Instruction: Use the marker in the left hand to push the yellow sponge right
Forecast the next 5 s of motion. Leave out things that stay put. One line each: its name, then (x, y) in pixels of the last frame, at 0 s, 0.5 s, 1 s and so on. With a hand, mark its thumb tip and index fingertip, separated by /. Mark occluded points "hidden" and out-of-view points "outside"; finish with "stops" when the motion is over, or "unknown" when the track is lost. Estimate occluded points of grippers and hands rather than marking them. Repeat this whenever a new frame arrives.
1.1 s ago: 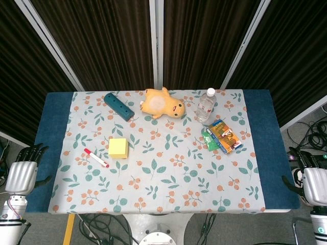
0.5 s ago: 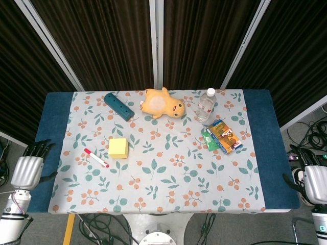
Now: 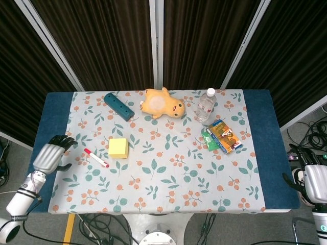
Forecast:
white marker with red cap: (97, 158) (97, 158) (97, 158) (97, 158) (96, 158) (96, 158) (95, 156) (88, 154) (100, 150) (114, 148) (119, 146)
yellow sponge cube: (118, 148) (118, 148) (118, 148) (118, 148) (118, 148) (118, 148) (118, 148) (118, 148) (123, 148) (136, 145) (142, 142)
left robot hand: (71, 165)/(77, 143) (84, 164)/(92, 149) (90, 161)/(96, 151) (94, 160)/(97, 153) (94, 160)/(97, 154) (93, 159)/(96, 154) (91, 159)/(92, 153) (84, 157)/(84, 151) (96, 153)/(96, 147) (111, 150)/(112, 144) (115, 149)/(116, 143)
right robot hand: (284, 174)/(290, 144) (283, 175)/(289, 146) (284, 176)/(291, 147) (285, 177)/(291, 148) (285, 177)/(291, 148) (284, 177)/(290, 148) (284, 176)/(291, 147) (285, 176)/(291, 147) (287, 177)/(295, 148) (290, 178)/(298, 149) (291, 179)/(299, 150)

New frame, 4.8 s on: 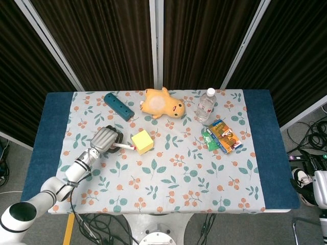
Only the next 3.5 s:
white marker with red cap: (122, 145) (116, 146) (124, 141) (136, 139) (138, 138) (128, 141) (118, 153) (118, 152)
yellow sponge cube: (143, 142) (142, 142) (146, 141) (160, 140) (168, 141) (173, 141) stops
left robot hand: (119, 148)/(120, 142) (113, 149)/(114, 143) (121, 144)/(121, 138) (132, 141)/(133, 135) (134, 140)/(134, 134) (124, 143)/(125, 137) (110, 153)/(112, 145) (100, 149)/(105, 131)
right robot hand: (292, 179)/(299, 150) (291, 179)/(299, 150) (293, 180)/(301, 150) (295, 181)/(304, 152) (296, 181)/(305, 152) (294, 181)/(303, 152) (292, 180)/(301, 151) (297, 182)/(308, 152)

